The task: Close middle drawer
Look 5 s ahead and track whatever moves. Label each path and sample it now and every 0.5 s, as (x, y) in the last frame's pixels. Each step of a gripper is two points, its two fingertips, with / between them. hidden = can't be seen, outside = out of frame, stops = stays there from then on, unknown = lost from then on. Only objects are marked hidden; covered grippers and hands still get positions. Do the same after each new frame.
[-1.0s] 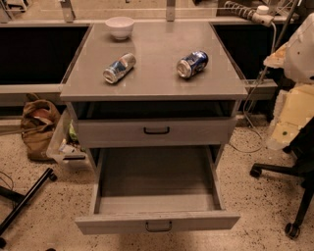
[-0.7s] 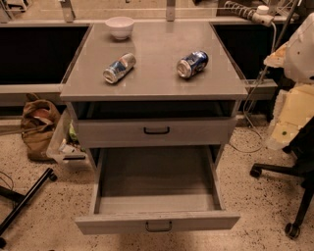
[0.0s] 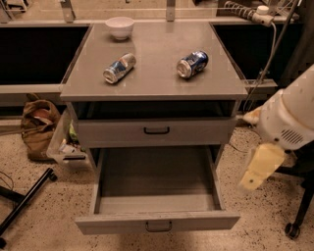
grey drawer with black handle: (157, 189) (157, 189) (157, 189) (157, 189) (157, 189) (157, 189) (157, 189) (157, 189) (157, 189) (156, 185) (156, 181)
robot gripper: (244, 118)/(243, 190) (234, 156)/(232, 227) (228, 176)/(225, 243) (224, 188)/(220, 248) (221, 205)/(216, 249) (218, 220)/(214, 249) (212, 223)/(209, 249) (206, 222)/(201, 249) (199, 219)/(191, 249) (198, 216)/(189, 249) (193, 212)/(184, 249)

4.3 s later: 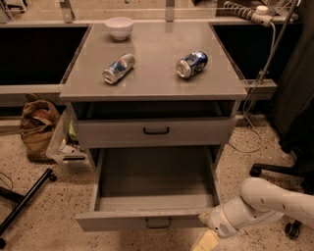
grey drawer with black handle: (156, 186) (156, 182) (156, 178) (156, 175) (156, 163) (156, 163) (156, 161) (156, 157) (156, 154) (156, 154) (156, 150)
robot gripper: (199, 217)/(190, 249) (195, 213)/(186, 249) (190, 210)/(182, 248) (182, 206)/(174, 246) (168, 202)/(161, 243) (169, 198)/(162, 238) (169, 190)/(161, 229) (169, 185)/(161, 225) (168, 183)/(160, 222) (169, 183)/(162, 220) (170, 175)/(163, 211)

